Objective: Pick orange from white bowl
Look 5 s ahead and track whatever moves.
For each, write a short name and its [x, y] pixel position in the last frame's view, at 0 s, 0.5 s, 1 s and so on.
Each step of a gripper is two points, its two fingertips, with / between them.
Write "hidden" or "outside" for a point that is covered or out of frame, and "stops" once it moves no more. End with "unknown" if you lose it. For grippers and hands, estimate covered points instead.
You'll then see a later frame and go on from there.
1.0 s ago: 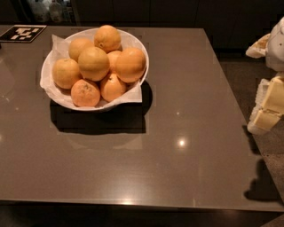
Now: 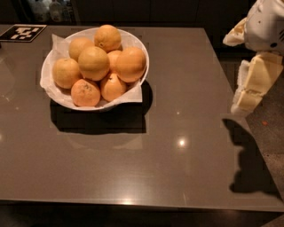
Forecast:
robot gripper with cream fingers: [237, 113]/[225, 42] [224, 102]/[212, 33] [210, 90]/[199, 23] [167, 71]/[169, 14] [155, 71]/[161, 13] [137, 84]/[142, 26] [130, 85]/[134, 28] [121, 79]/[125, 23] [109, 70]/[113, 16] [102, 69]/[106, 16] [99, 69]/[102, 19]

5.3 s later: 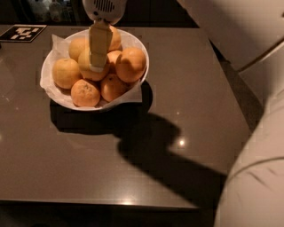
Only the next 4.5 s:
yellowish orange: [94, 64] [94, 64] [94, 64] [94, 64] [94, 64] [94, 64] [94, 64] [95, 62] [100, 58] [103, 56]
robot gripper with cream fingers: [96, 70]/[99, 21] [96, 70]/[99, 25] [95, 70]/[98, 29] [94, 74]/[97, 36] [93, 77]/[96, 42] [93, 79]/[95, 50] [93, 78]/[95, 55] [95, 76]/[97, 52] [99, 74]/[102, 47] [102, 74]/[106, 45]

